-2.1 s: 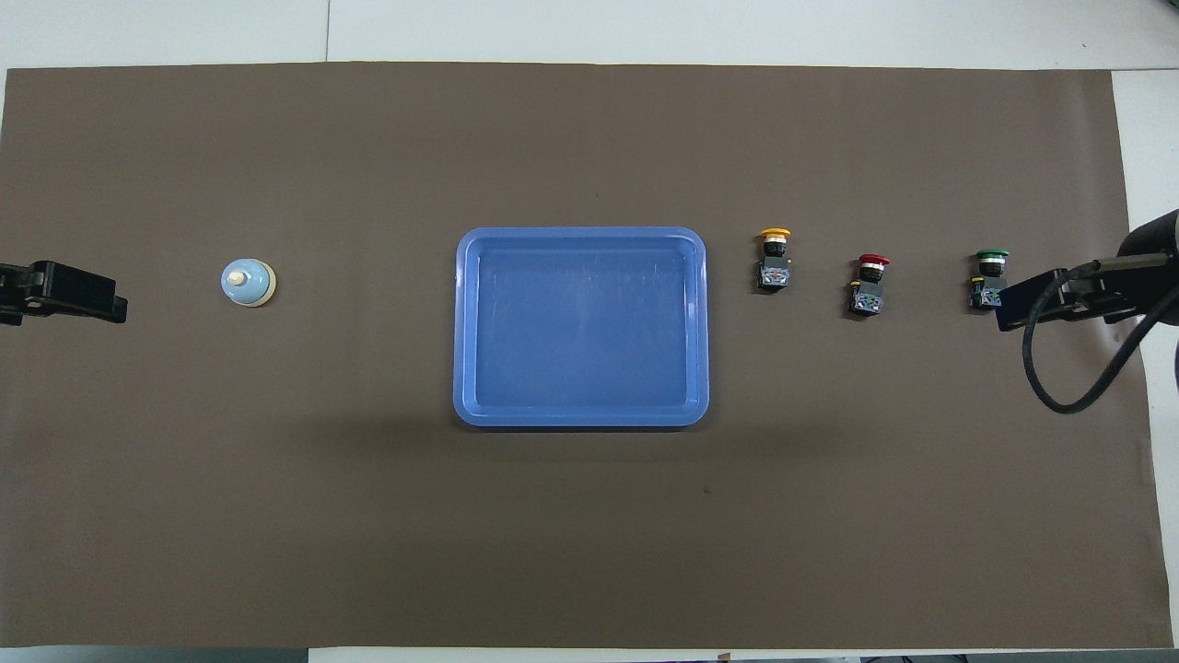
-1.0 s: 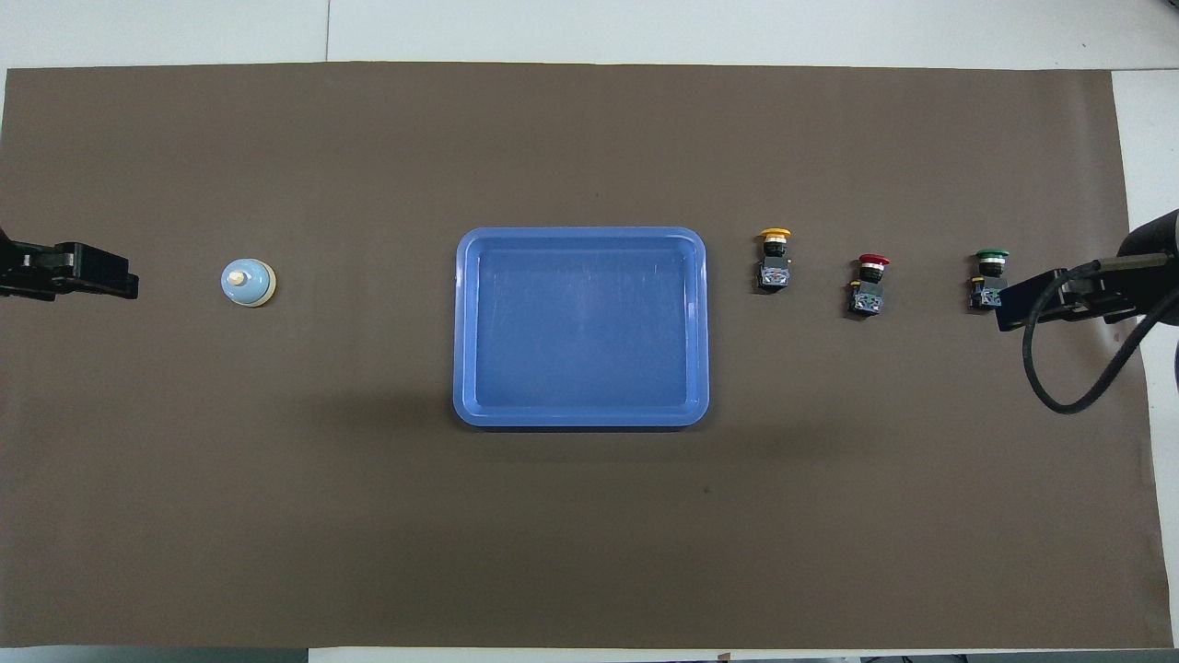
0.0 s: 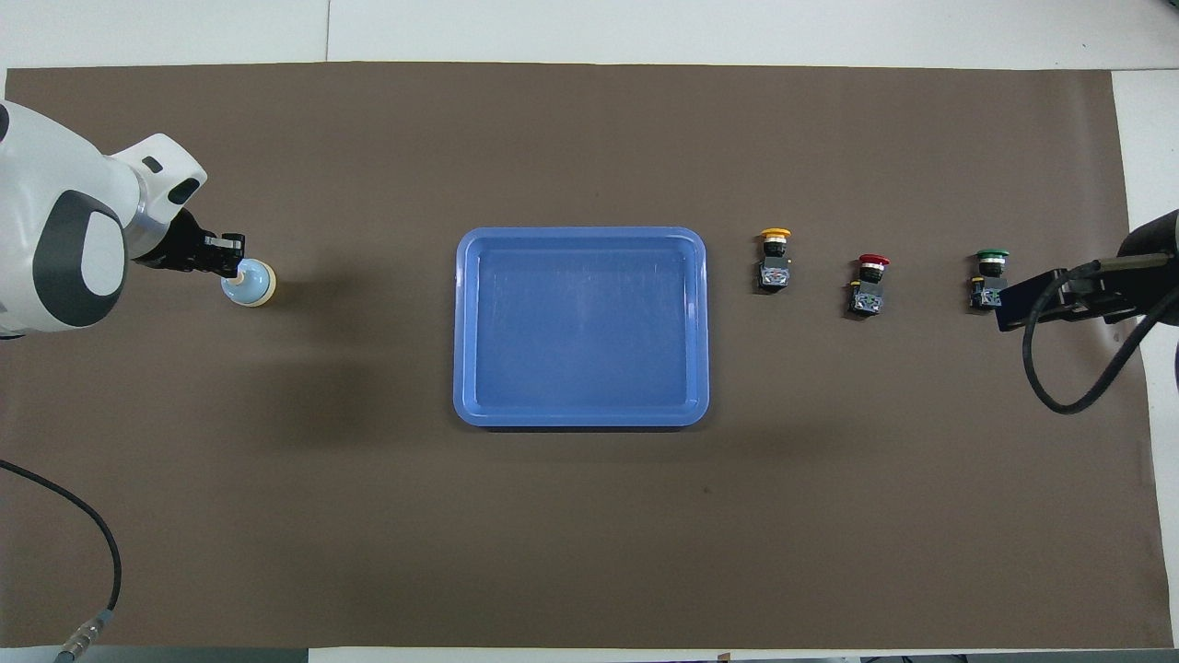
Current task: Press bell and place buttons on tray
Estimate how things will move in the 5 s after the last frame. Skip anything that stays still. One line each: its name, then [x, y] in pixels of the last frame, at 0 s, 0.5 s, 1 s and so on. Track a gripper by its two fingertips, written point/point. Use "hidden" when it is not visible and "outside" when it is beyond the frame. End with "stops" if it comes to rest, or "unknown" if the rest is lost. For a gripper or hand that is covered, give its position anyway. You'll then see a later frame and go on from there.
robot's left gripper: [230, 266]/[229, 266] [231, 270]/[230, 270] [193, 257]/[183, 258] [137, 279]/[55, 285] [112, 308]/[20, 313] [112, 312]/[18, 317] [116, 313]/[23, 318] [115, 313]/[22, 316] [114, 313]/[21, 314] [104, 309]/[10, 312] [103, 309]/[9, 311]
robot's right gripper: [1106, 310]/[1006, 318] [1106, 310]/[1006, 318] [1106, 310]/[1006, 318] [1106, 310]/[1006, 318] [1106, 310]/[1006, 318] [1107, 310]/[1006, 318] [1107, 312]/[1006, 321] [1026, 318]/[933, 324] [900, 295]/[823, 297] [839, 269]/[772, 272] [800, 261]/[737, 263]

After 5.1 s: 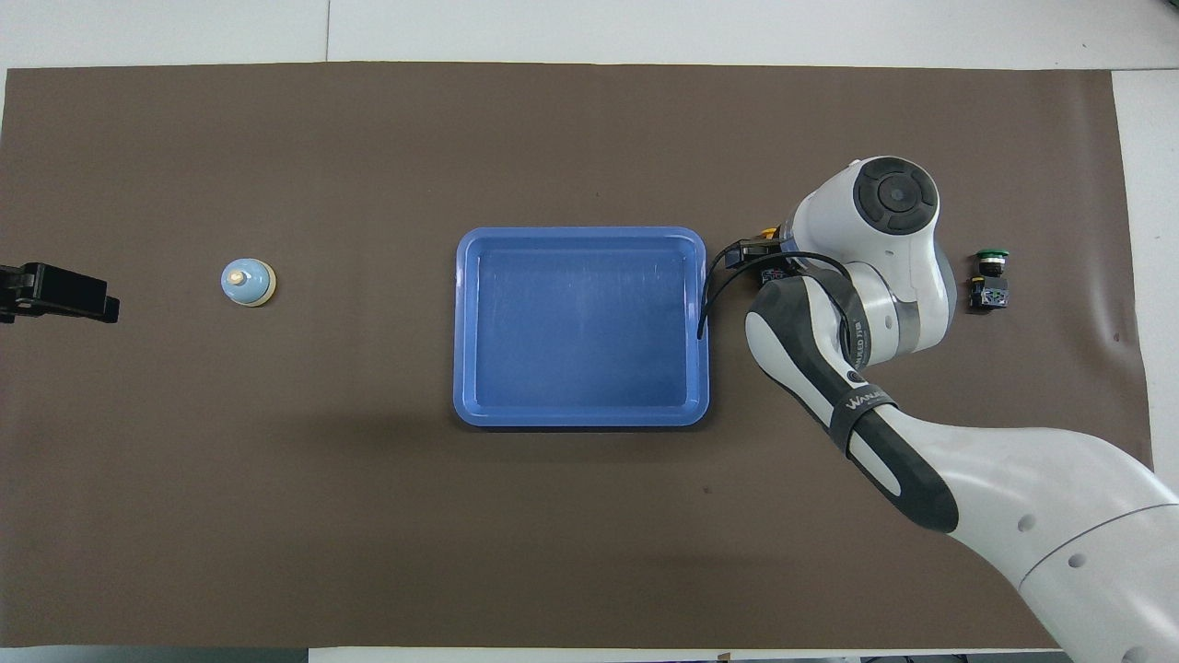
yellow push button: [776, 260] [774, 260] [766, 257] [746, 252] hidden hidden hidden [643, 315] stops
robot's right gripper: [805, 261]/[742, 263] [798, 269]/[746, 269] [785, 272]/[758, 273] [754, 275]/[724, 277] [666, 317]/[636, 317] [656, 324]/[628, 323] [670, 333]/[625, 330] [762, 298]/[690, 288] [904, 278]/[831, 268] [913, 283]/[847, 279] [899, 281]/[835, 277]

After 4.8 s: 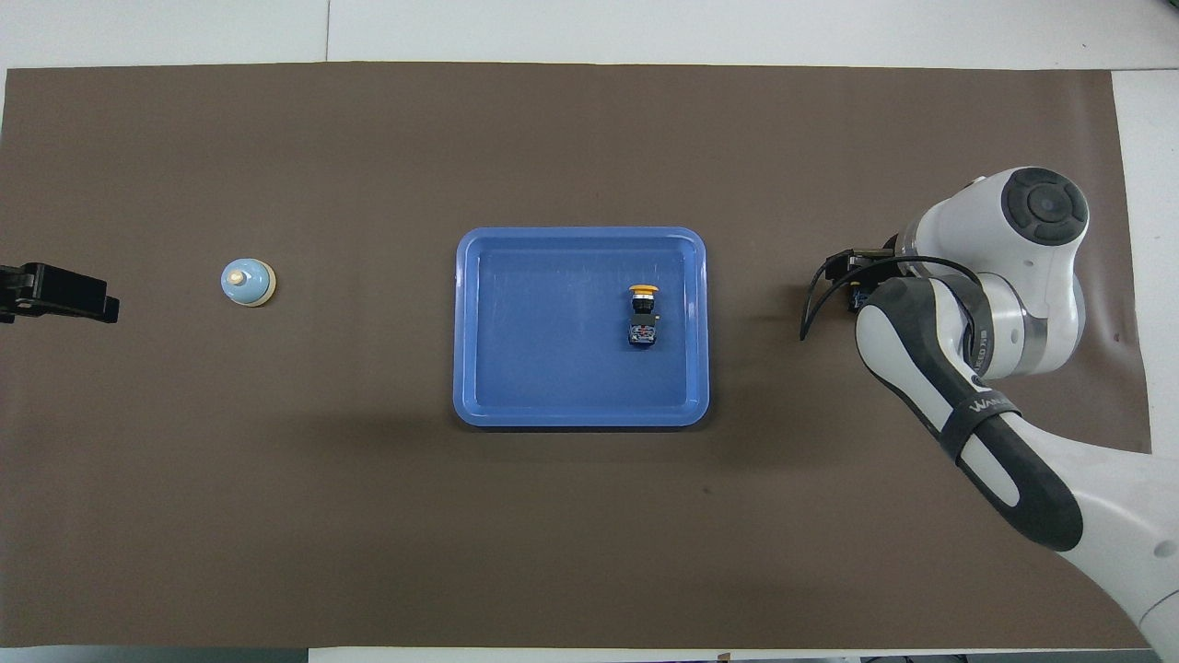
red push button: [870, 285] [867, 285] [865, 284] hidden hidden hidden hidden [573, 324] stops
robot's right gripper: [904, 279]/[839, 275] [888, 285]/[838, 283] [870, 286]/[844, 285] [815, 259]/[785, 259] [639, 308]/[609, 306] [587, 325]/[559, 325] [586, 327]/[560, 327] [648, 305]/[582, 299] [837, 256]/[761, 249] [1026, 256]/[951, 259] [1046, 265]/[977, 273]

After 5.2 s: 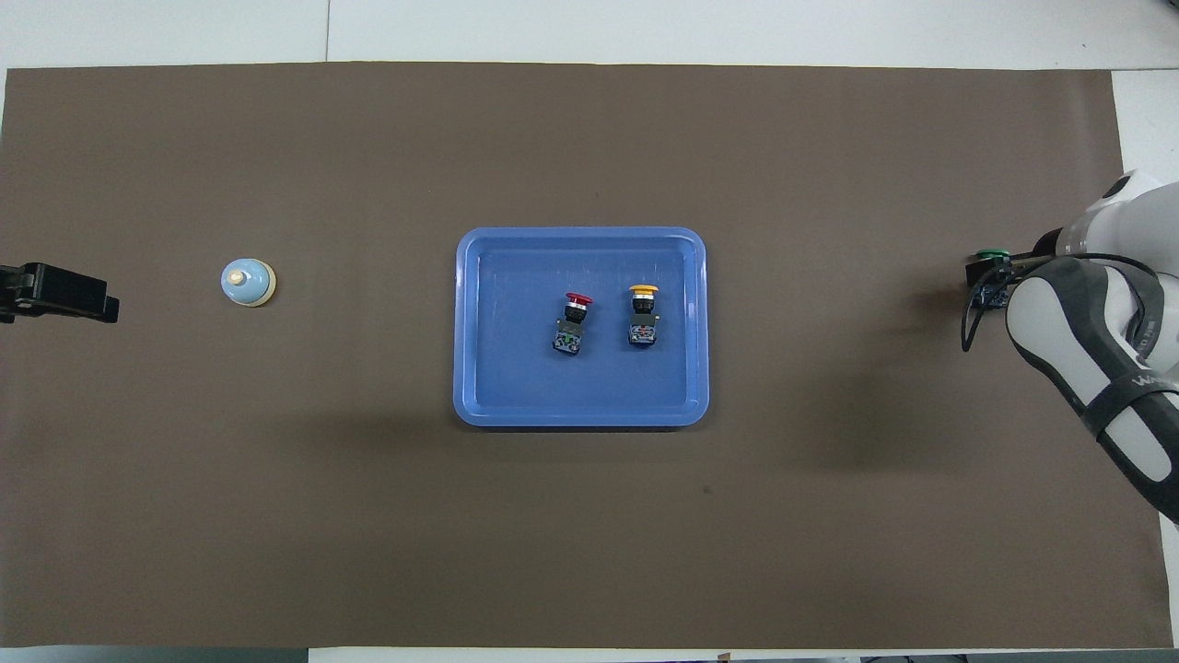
green push button: [989, 280] [989, 280] [989, 280] [956, 267] [886, 245] hidden hidden hidden hidden hidden hidden
robot's right gripper: [1043, 268]/[976, 275] [1025, 278]/[960, 285] [1001, 281]/[971, 285] [967, 266]/[938, 272] [811, 259]/[779, 260] [631, 323]/[599, 323] [568, 349]/[537, 348] [540, 362]/[509, 362] [529, 372]/[500, 375] [534, 378]/[484, 383] [594, 333]/[525, 329]

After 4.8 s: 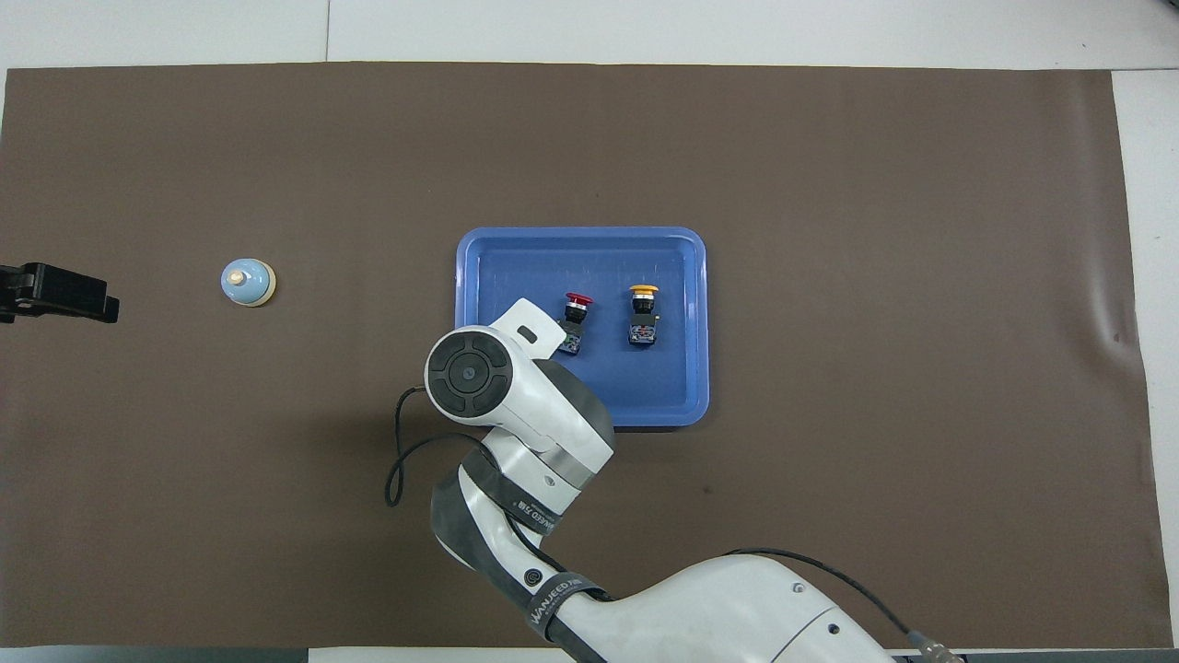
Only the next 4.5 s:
robot's left gripper: [103, 309]/[9, 311] [120, 288]/[49, 292] [198, 248]/[197, 248] [220, 256]/[219, 256] [224, 263]/[223, 263] [231, 271]/[231, 271] [235, 274]/[234, 274] [196, 260]/[167, 262] [141, 295]/[54, 300] [96, 308]/outside
robot's right gripper: [552, 370]/[487, 372] [708, 276]/[633, 266] [870, 249]/[788, 254] [991, 261]/[900, 272] [1117, 315]/[1012, 322] [1104, 297]/[1002, 303] stops

